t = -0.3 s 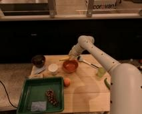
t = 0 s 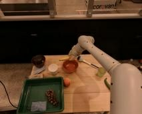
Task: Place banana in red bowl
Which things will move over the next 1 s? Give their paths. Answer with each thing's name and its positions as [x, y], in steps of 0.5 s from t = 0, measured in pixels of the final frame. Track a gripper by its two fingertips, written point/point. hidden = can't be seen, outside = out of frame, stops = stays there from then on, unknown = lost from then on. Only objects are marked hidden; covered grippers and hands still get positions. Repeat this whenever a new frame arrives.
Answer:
yellow banana: [67, 59] [69, 60] [70, 66]
robot's right gripper: [69, 60]/[68, 55] [71, 64]/[69, 53] [73, 66]/[70, 54]

